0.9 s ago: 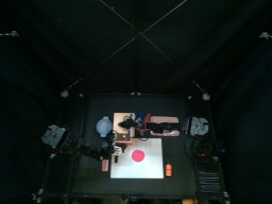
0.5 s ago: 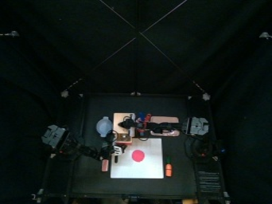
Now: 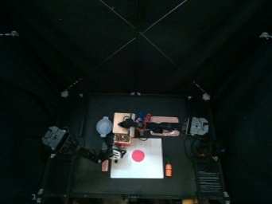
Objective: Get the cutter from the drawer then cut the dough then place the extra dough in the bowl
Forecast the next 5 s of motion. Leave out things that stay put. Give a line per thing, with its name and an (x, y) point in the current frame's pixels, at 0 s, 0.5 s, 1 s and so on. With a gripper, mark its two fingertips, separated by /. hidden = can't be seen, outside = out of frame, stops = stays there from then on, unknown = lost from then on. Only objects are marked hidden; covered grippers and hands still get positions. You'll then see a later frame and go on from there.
left gripper: (125, 150)/(126, 152) (127, 152)/(127, 153) (117, 150)/(117, 152) (117, 144)/(117, 145) (115, 140)/(116, 142) (113, 134)/(114, 135) (115, 134)/(115, 135) (114, 134)/(115, 136) stops
right gripper: (118, 125)/(118, 124) (118, 125)/(118, 124) (118, 125)/(118, 124) (119, 126)/(119, 124) (122, 131)/(122, 129) (124, 136)/(124, 134) (122, 137)/(123, 133) stops

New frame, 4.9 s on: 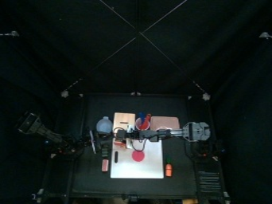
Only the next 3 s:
right gripper: (122, 138)/(122, 135) (122, 138)/(122, 136) (122, 138)/(122, 136) (122, 138)/(122, 136) (127, 139)/(127, 137) (133, 139)/(133, 138) (138, 140)/(138, 138)

